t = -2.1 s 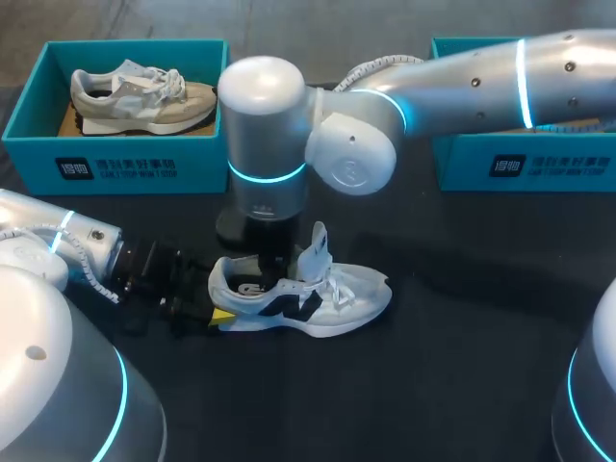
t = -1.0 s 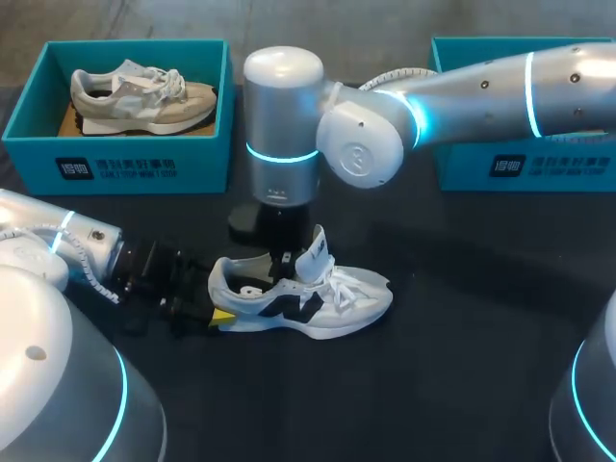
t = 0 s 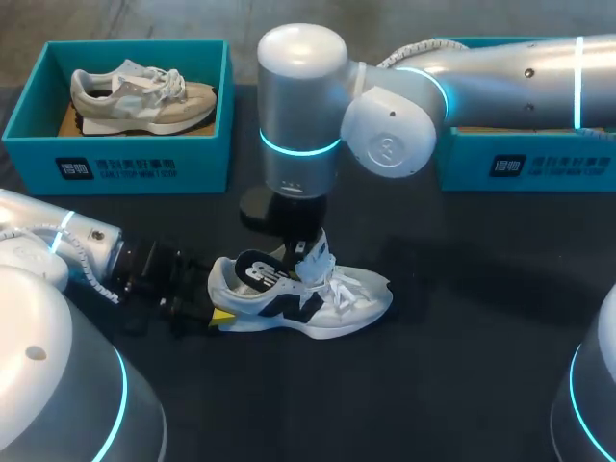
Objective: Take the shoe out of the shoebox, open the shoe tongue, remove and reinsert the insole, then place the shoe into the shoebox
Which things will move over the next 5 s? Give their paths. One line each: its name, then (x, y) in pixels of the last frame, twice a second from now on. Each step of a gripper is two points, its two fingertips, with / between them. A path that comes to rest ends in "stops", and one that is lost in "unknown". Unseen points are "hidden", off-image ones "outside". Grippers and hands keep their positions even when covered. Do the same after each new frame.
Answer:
black insole: (304, 287) (297, 279) (286, 275) (274, 272) (267, 270) (267, 270) (267, 270) (266, 270) (261, 262) (249, 233) (236, 193)
robot's right gripper: (298, 276)/(298, 276) (290, 261)/(290, 261) (274, 250)/(274, 249) (258, 249)/(258, 249) (253, 251)/(254, 237) (258, 249)/(257, 237) (249, 256)/(248, 246) (246, 263)/(245, 256) (240, 251)/(240, 250) (228, 214)/(228, 213) (213, 175)/(213, 174)

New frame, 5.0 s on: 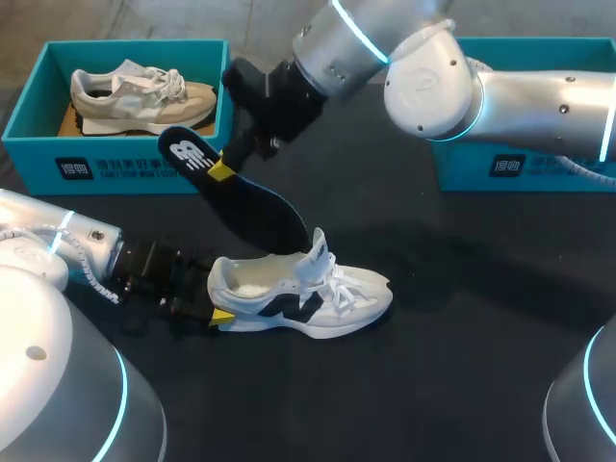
black insole: (236, 193) (223, 179) (223, 179) (221, 167) (239, 128) (257, 90) (279, 80) (304, 90) (320, 91) (344, 85) (394, 92)
robot's right gripper: (213, 175)/(213, 174) (202, 163)/(202, 162) (203, 163)/(203, 162) (201, 148)/(201, 147) (217, 90)/(217, 89) (236, 49)/(237, 48) (259, 34)/(260, 34) (293, 43)/(294, 43) (297, 46)/(297, 46) (329, 32)/(330, 32) (384, 37)/(385, 38)

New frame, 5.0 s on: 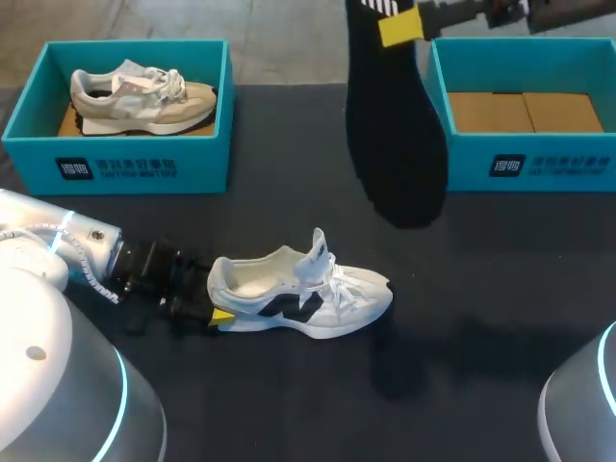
black insole: (394, 92) (413, 123) (408, 131) stops
robot's left gripper: (240, 281)/(233, 315) (240, 281)/(233, 315) (240, 281)/(233, 315) (240, 281)/(233, 315) (240, 281)/(233, 315) (238, 280)/(229, 320) (226, 278)/(216, 319) (215, 272)/(204, 312) (216, 261)/(203, 300) (217, 251)/(204, 291) (214, 254)/(203, 294)
robot's right gripper: (384, 37)/(385, 38) (407, 74)/(407, 74) (403, 90)/(403, 90) stops

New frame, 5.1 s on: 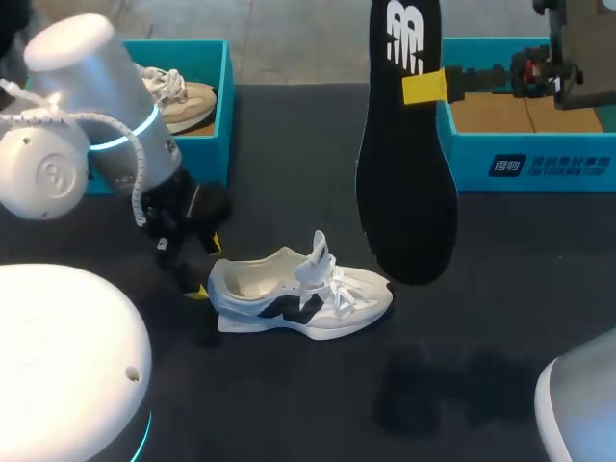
robot's left gripper: (213, 254)/(203, 295) (218, 257)/(209, 300) (219, 256)/(210, 299) (220, 256)/(211, 300) (227, 248)/(216, 292) (260, 234)/(248, 277) (290, 235)/(280, 274) (294, 243)/(286, 278) (289, 261)/(287, 269) (288, 265)/(288, 266) (286, 261)/(285, 263)

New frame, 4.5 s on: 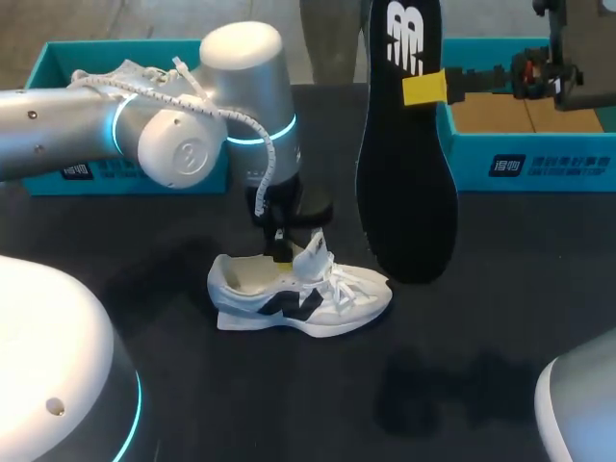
white sneaker with black logo: (300, 291) (297, 286) (295, 281) (302, 264) (305, 251) (315, 253) (323, 255) stops
robot's left gripper: (288, 265)/(288, 266) (286, 261)/(285, 263) (294, 254)/(292, 255) (307, 239)/(305, 239) (323, 235)/(321, 234) (329, 237)/(327, 235) (336, 237)/(334, 236) (350, 243)/(331, 232) (376, 218)/(332, 205) (376, 185)/(325, 178) (371, 174)/(318, 174)

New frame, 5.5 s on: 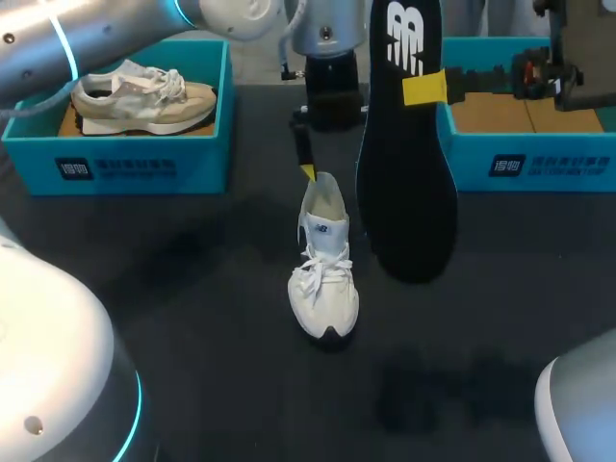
black insole: (406, 136) (429, 118) (455, 104) (463, 103) (462, 100) (451, 110) (427, 105) (403, 100) (384, 98) (383, 105) (382, 106)
robot's left gripper: (370, 172)/(317, 178) (387, 138)/(336, 156) (394, 116)/(347, 145) (397, 97)/(355, 133) (387, 84)/(356, 123) (368, 80)/(353, 123) (368, 82)/(363, 125) (372, 76)/(371, 119) (373, 74)/(372, 117) (376, 79)/(377, 110) (379, 92)/(379, 95)
robot's right gripper: (405, 94)/(405, 94) (433, 70)/(433, 70) (458, 57)/(458, 58) (465, 52)/(465, 54) (464, 53)/(464, 54) (452, 65)/(452, 66) (422, 57)/(422, 59) (399, 45)/(399, 47) (393, 53)/(393, 55) (390, 61)/(390, 63) (387, 60)/(387, 62)

